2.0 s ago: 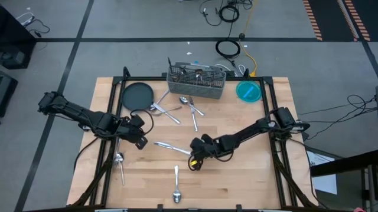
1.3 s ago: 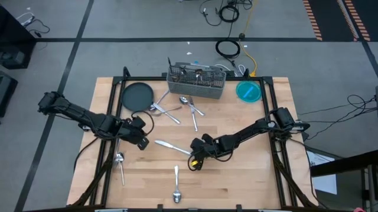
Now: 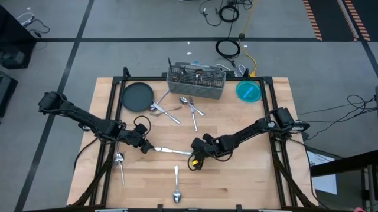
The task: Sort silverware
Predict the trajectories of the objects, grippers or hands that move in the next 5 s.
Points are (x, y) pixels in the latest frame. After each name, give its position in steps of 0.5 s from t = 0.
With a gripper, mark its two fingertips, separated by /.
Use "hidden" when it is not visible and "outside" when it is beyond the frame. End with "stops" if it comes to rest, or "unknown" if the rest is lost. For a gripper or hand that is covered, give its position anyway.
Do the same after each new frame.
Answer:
robot's right gripper: (193, 153)/(193, 153) (193, 152)/(193, 152) (193, 152)/(193, 152) (187, 150)/(187, 150) (178, 152)/(178, 152) (164, 162)/(164, 162) (165, 159)/(165, 159) (167, 154)/(167, 154) (170, 151)/(170, 151) (178, 159)/(178, 159) (191, 150)/(191, 150)

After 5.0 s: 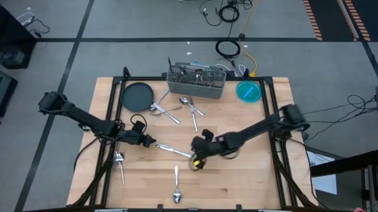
silver table knife: (175, 151) (175, 151) (175, 151) (175, 152) (175, 156) (177, 161) (185, 147) (182, 148) stops
robot's left gripper: (153, 139)/(157, 141) (153, 138)/(157, 140) (153, 138)/(157, 139) (152, 140)/(156, 142) (151, 145)/(154, 147) (150, 148)/(154, 149) (151, 147)/(154, 148) (152, 140)/(156, 140) (159, 140)/(163, 140) stops
robot's right gripper: (191, 150)/(191, 150) (190, 154)/(190, 154) (191, 157)/(191, 157) (192, 157)/(192, 157) (192, 155)/(192, 155) (192, 155)/(192, 155) (194, 161)/(194, 161) stops

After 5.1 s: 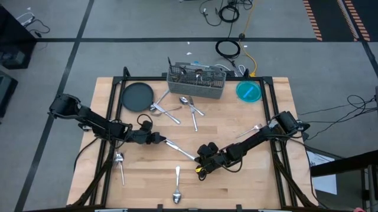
silver table knife: (180, 150) (180, 150) (180, 150) (180, 150) (180, 151) (180, 150) (182, 150) (183, 149) (184, 148) (184, 144) (184, 139)
robot's left gripper: (159, 139)/(164, 139) (160, 140)/(165, 141) (161, 140)/(165, 141) (162, 140)/(165, 141) (164, 141)/(165, 141) (166, 141)/(166, 141) (168, 140)/(168, 140) (169, 138)/(169, 138) (169, 137)/(169, 137) (169, 137)/(169, 137) (171, 134)/(172, 134)
robot's right gripper: (196, 160)/(196, 160) (196, 160)/(196, 160) (196, 160)/(196, 160) (196, 160)/(196, 160) (196, 159)/(196, 159) (195, 158)/(195, 158) (179, 147)/(180, 144) (177, 146)/(179, 135) (173, 148)/(176, 139) (174, 140)/(175, 139) (173, 139)/(173, 137)

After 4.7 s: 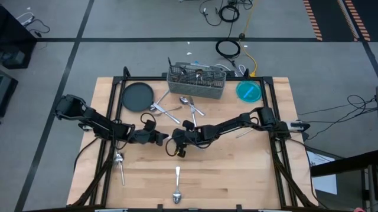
silver table knife: (184, 143) (184, 137) (184, 127) (180, 105) (176, 83) (173, 73) (172, 70) stops
robot's left gripper: (169, 136)/(169, 136) (173, 131)/(174, 131) (163, 108)/(163, 109) (141, 94)/(140, 96) (146, 98)/(145, 100) (147, 99)/(146, 101) (149, 101)/(148, 103) (152, 104)/(152, 106) (158, 112)/(159, 115) (158, 111)/(160, 114) (161, 115)/(162, 117)
robot's right gripper: (173, 140)/(174, 138) (174, 137)/(175, 135) (168, 125)/(169, 124) (163, 72)/(164, 70) (169, 62)/(170, 60) (162, 58)/(163, 56) (162, 59)/(164, 57) (161, 59)/(166, 54) (176, 59)/(180, 47) (230, 89)/(232, 78) (228, 98)/(230, 88)

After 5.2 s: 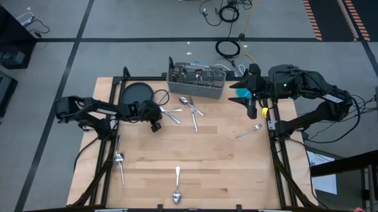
silver fork: (165, 112) (165, 112) (165, 112) (166, 112) (167, 113) (169, 114) (169, 114) (170, 114) (170, 114) (171, 113) (171, 105)
robot's left gripper: (160, 115)/(161, 117) (168, 109)/(169, 111) (165, 107)/(166, 111) (166, 111)/(167, 115) (167, 114)/(167, 114) (173, 111)/(173, 111) (167, 112)/(168, 114) (167, 112)/(168, 116) (167, 114)/(168, 119) (167, 117)/(167, 117) (173, 106)/(173, 106)
robot's right gripper: (228, 98)/(229, 88) (229, 105)/(230, 95) (224, 112)/(224, 102) (223, 112)/(224, 102) (223, 112)/(223, 102) (223, 112)/(223, 102) (223, 114)/(224, 104) (221, 120)/(221, 110) (220, 121)/(220, 112) (219, 121)/(220, 112) (221, 119)/(221, 109)

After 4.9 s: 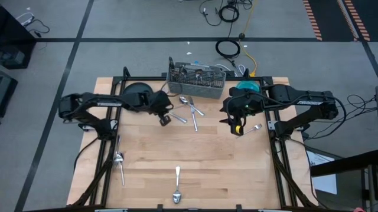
silver fork: (170, 110) (176, 82) (180, 70) (184, 77) (184, 77) (184, 77) (190, 77) (200, 73) (201, 74) (196, 84) (192, 92)
robot's left gripper: (168, 111)/(168, 111) (185, 77)/(185, 77) (186, 81)/(186, 81) (188, 85)/(188, 85) (188, 84)/(188, 84) (187, 84)/(187, 84) (188, 85)/(188, 86) (187, 82)/(187, 83) (177, 66)/(176, 66) (186, 75)/(185, 76) (193, 78)/(192, 78)
robot's right gripper: (220, 121)/(220, 112) (231, 102)/(232, 93) (207, 82)/(209, 70) (184, 82)/(186, 72) (184, 79)/(186, 71) (181, 79)/(182, 77) (185, 75)/(185, 75) (202, 64)/(202, 64) (200, 76)/(200, 76) (189, 86)/(189, 86) (186, 92)/(186, 92)

